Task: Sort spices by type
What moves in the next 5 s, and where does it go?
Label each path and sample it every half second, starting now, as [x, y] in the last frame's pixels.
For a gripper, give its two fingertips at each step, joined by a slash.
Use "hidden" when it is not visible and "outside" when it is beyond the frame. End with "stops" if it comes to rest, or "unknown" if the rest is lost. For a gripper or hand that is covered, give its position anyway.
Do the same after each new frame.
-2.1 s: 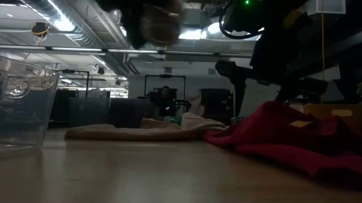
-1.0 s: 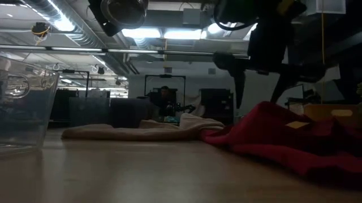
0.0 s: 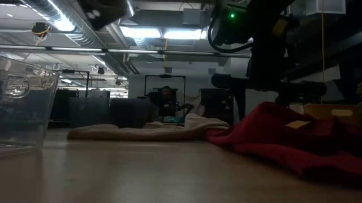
clear jar of orange-brown spice: [103, 1] [6, 15] [6, 69] [3, 105] [1, 118] stops
dark spice bottle with black cap: hidden hidden hidden hidden [248, 116] [207, 82] [160, 48] [149, 48] [147, 50] [148, 53] [148, 53]
robot's left gripper: [118, 1]/outside outside outside [3, 119]/outside [16, 84]/outside [91, 16]/outside [116, 9]/[118, 0] [123, 15]/[125, 15] [139, 29]/[141, 28] [146, 38]/[148, 39] [146, 38]/[148, 40]
robot's right gripper: [268, 133]/[243, 129] [267, 134]/[242, 129] [267, 134]/[243, 129] [267, 134]/[243, 129] [262, 130]/[238, 125] [217, 86]/[199, 81] [149, 40]/[146, 34] [145, 41]/[147, 39] [142, 42]/[143, 40] [142, 44]/[143, 42] [143, 45]/[143, 43]

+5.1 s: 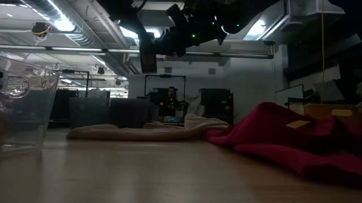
dark spice bottle with black cap: [148, 53] [147, 52] [147, 51] [146, 53] [132, 68] [127, 86] [126, 105] [126, 111] stops
robot's left gripper: [146, 38]/[148, 40] [149, 38]/[151, 40] [150, 41]/[151, 43] [149, 41]/[151, 43] [134, 58]/[136, 61] [127, 74]/[131, 74] [128, 98]/[133, 99] [130, 102]/[135, 103] [124, 102]/[130, 103] stops
robot's right gripper: [143, 44]/[143, 43] [142, 43]/[143, 42] [142, 43]/[142, 42] [142, 46]/[145, 45] [156, 63]/[160, 57] [185, 58]/[190, 56] [216, 50]/[218, 52] [242, 51]/[245, 55] [256, 49]/[258, 54] [263, 53]/[265, 59] [272, 51]/[273, 59]

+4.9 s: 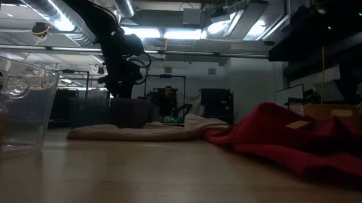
robot's left gripper: [121, 103]/[128, 103] [121, 103]/[128, 104] [121, 103]/[128, 103] [121, 103]/[128, 103] [121, 103]/[128, 103] [121, 103]/[129, 103] [123, 103]/[135, 102] [128, 82]/[138, 79] [117, 54]/[121, 45] [122, 67]/[122, 55] [110, 67]/[108, 53]
robot's right gripper: [270, 50]/[270, 57] [281, 63]/[280, 72] [286, 82]/[286, 89] [287, 88]/[289, 94] stops

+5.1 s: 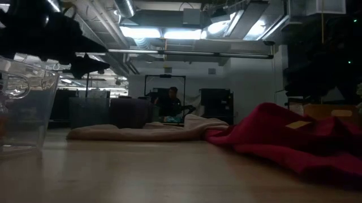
robot's left gripper: [109, 66]/[105, 51] [104, 51]/[91, 33] [81, 11]/outside [88, 17]/outside [91, 19]/outside [93, 27]/[70, 10] [101, 58]/[93, 46] stops
robot's right gripper: [287, 89]/[289, 94] [287, 89]/[289, 94] [287, 89]/[289, 94] [293, 56]/[283, 68] [285, 53]/[276, 65] [285, 58]/[276, 69] [278, 65]/[274, 74] stops

